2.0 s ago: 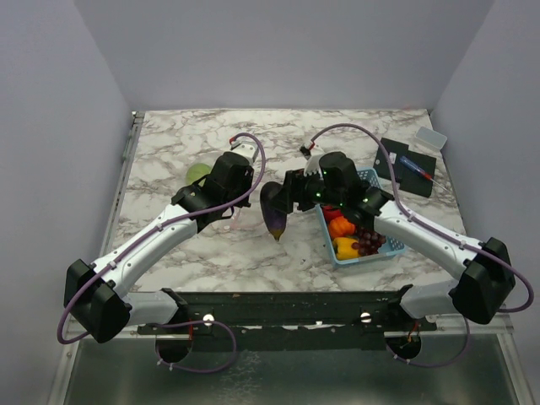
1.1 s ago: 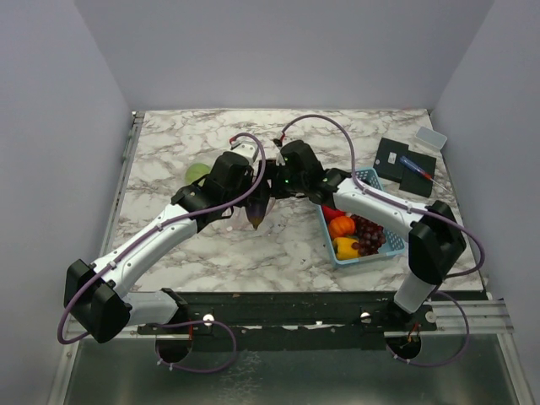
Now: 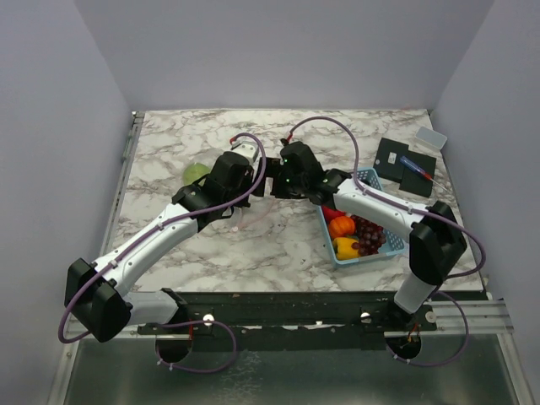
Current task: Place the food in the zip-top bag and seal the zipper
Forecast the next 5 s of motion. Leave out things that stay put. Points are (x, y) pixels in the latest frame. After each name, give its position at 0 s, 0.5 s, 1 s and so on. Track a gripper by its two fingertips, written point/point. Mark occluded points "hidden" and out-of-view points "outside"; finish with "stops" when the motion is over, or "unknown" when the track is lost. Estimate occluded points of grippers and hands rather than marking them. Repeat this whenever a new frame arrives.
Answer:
dark purple eggplant: hidden hidden hidden hidden (226, 196) (235, 200) (257, 218) (277, 213) (278, 199) (283, 207) (269, 217)
clear zip-top bag: (227, 193) (227, 193) (229, 193) (232, 193) (235, 193) (244, 192) (255, 199) (267, 194) (270, 181) (276, 193) (269, 196)
green cabbage: (197, 175) (197, 175) (197, 175) hidden hidden hidden (252, 228) (260, 213) (269, 194) (278, 185) (265, 205)
robot's left gripper: (246, 191)/(246, 191) (246, 191)/(246, 191) (246, 192)/(246, 192) (246, 192)/(246, 192) (242, 195)/(242, 195) (228, 177)/(228, 177) (231, 185)/(231, 185) (236, 205)/(236, 205) (241, 175)/(241, 175) (248, 201)/(248, 201) (250, 175)/(250, 175)
robot's right gripper: (250, 191)/(275, 193) (263, 205)/(284, 208) (259, 208)/(274, 214) (262, 212)/(265, 213) (264, 203)/(264, 203) (274, 188)/(274, 188) (286, 185)/(286, 185) (279, 190)/(279, 190) (283, 162)/(283, 162) (286, 191)/(286, 191) (288, 168)/(288, 168)

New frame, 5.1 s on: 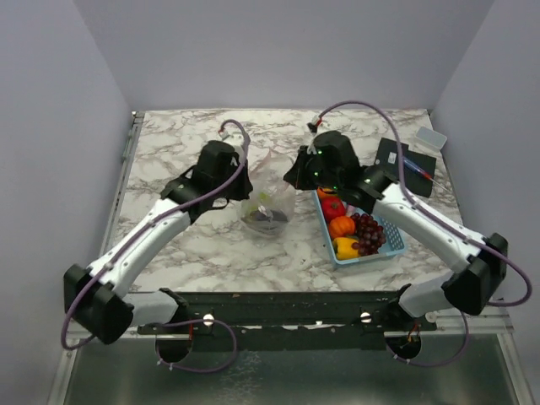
dark purple eggplant: (267, 219) (260, 202) (275, 210) (274, 207) (272, 222) (275, 212) (274, 220) (273, 222) (273, 221) (272, 221) (270, 228)
clear zip-top bag: (268, 196) (264, 177) (270, 195) (271, 186) (270, 204) (270, 189) (269, 193) (268, 194) (269, 192) (270, 191) (267, 198)
green cabbage: (262, 208) (251, 193) (259, 191) (265, 193) (262, 201) (263, 198) (261, 205) (261, 207) (261, 207) (261, 207) (258, 219)
robot's left gripper: (251, 187)/(251, 187) (245, 166)/(245, 166) (247, 190)/(247, 190) (243, 176)/(243, 176) (247, 213)/(247, 213) (249, 178)/(249, 178) (252, 184)/(252, 184) (252, 186)/(252, 186) (253, 181)/(253, 181) stops
robot's right gripper: (286, 178)/(286, 178) (288, 167)/(288, 167) (286, 183)/(286, 183) (289, 168)/(289, 168) (286, 194)/(286, 194) (288, 171)/(288, 171) (283, 179)/(298, 179) (285, 203)/(302, 199) (268, 240)/(290, 229) (257, 228)/(282, 219) (263, 215)/(268, 214)

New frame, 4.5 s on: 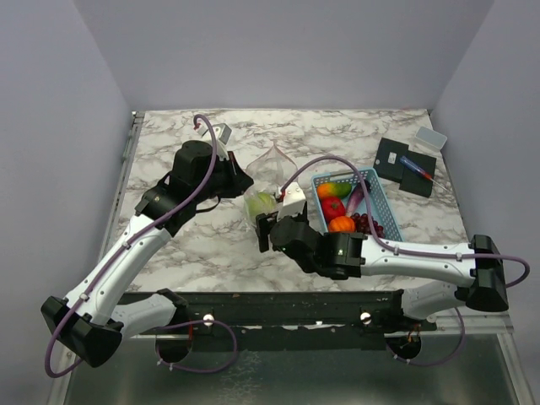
dark purple eggplant: (272, 221) (270, 228) (268, 235) (266, 242) (268, 211) hidden (262, 232) (259, 231) (250, 220) (236, 219) (240, 224)
clear zip-top bag: (270, 191) (267, 198) (265, 205) (262, 213) (257, 178) (264, 208) (255, 197) (254, 197) (256, 186) (249, 189) (256, 195)
green cabbage: (261, 207) (258, 219) (256, 232) (253, 245) (248, 204) hidden (247, 214) (245, 212) (245, 198) (244, 197) (245, 208)
robot's left gripper: (253, 180)/(253, 180) (253, 180)/(253, 180) (252, 176)/(252, 176) (251, 191)/(251, 191) (249, 163)/(249, 163) (253, 200)/(253, 200) (251, 181)/(251, 181) (248, 179)/(248, 179) (246, 164)/(246, 164) (237, 165)/(237, 165) (253, 182)/(253, 182)
robot's right gripper: (257, 228)/(282, 219) (263, 215)/(267, 214) (267, 207)/(269, 206) (265, 215)/(266, 215) (265, 191)/(267, 191) (270, 217)/(271, 216) (269, 205)/(270, 204) (268, 209)/(281, 204) (277, 197)/(299, 189) (276, 180)/(303, 172) (301, 188)/(326, 184)

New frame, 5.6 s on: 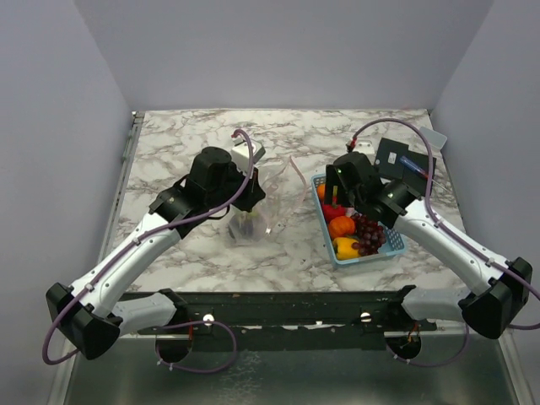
clear zip-top bag: (265, 202) (265, 205) (264, 205) (264, 204) (263, 204) (263, 204) (263, 204) (262, 205) (260, 207) (255, 212) (255, 212)
green cabbage: (245, 214) (245, 213) (244, 213) (244, 212) (244, 212) (244, 212) (244, 212) (244, 211) (244, 208) (246, 200) (246, 200)
red tomato: (332, 208) (332, 208) (333, 208) (333, 207) (333, 207) (319, 197) (304, 188) (287, 189) (277, 200) (283, 219) (281, 217)
small orange pumpkin: (341, 227) (341, 227) (341, 227) (341, 227) (341, 227) (338, 221) (335, 215) (334, 212) (334, 212) hidden hidden
robot's left gripper: (265, 194)/(265, 194) (261, 198)/(261, 198) (258, 197)/(258, 197) (257, 196)/(257, 196) (256, 196)/(256, 196) stops
robot's right gripper: (328, 193)/(356, 193) (334, 196)/(360, 200) (326, 199)/(351, 205) (323, 206)/(347, 212) (328, 203)/(347, 208) (332, 180)/(352, 185) (308, 173)/(326, 171) (275, 192)/(294, 184) (268, 202)/(288, 193) (278, 222)/(299, 214) (276, 218)/(298, 212)

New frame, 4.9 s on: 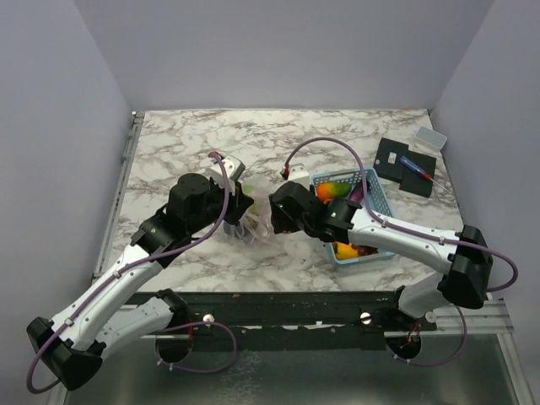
red tomato: (283, 219) (269, 208) (267, 215) (263, 218) stops
robot's right gripper: (277, 219)/(299, 213) (260, 207)/(282, 201) (249, 207)/(279, 199) (264, 196)/(293, 191) (309, 193)/(341, 193) (337, 198)/(367, 202) (332, 198)/(359, 204) (325, 201)/(350, 208) (322, 201)/(345, 209) (326, 204)/(346, 210) (333, 191)/(352, 198)

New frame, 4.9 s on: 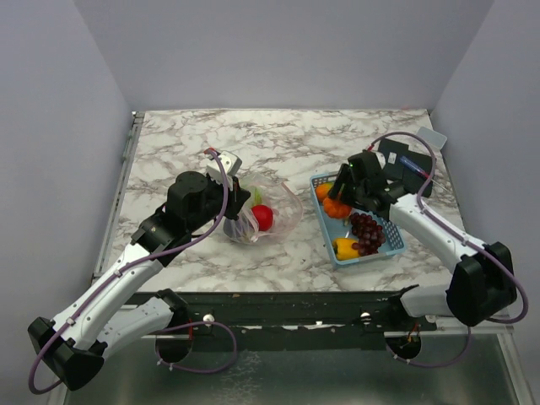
small orange pumpkin: (337, 205) (332, 192) (311, 202) (289, 213) (269, 222) stops
robot's right gripper: (332, 194)/(351, 201) (325, 180)/(344, 184) (284, 188)/(303, 183) (264, 197)/(284, 191) (258, 200)/(286, 192) (275, 186)/(305, 180) (312, 182)/(344, 185) (329, 186)/(357, 195) (329, 182)/(350, 199) (332, 180)/(346, 199) (330, 179)/(341, 199)

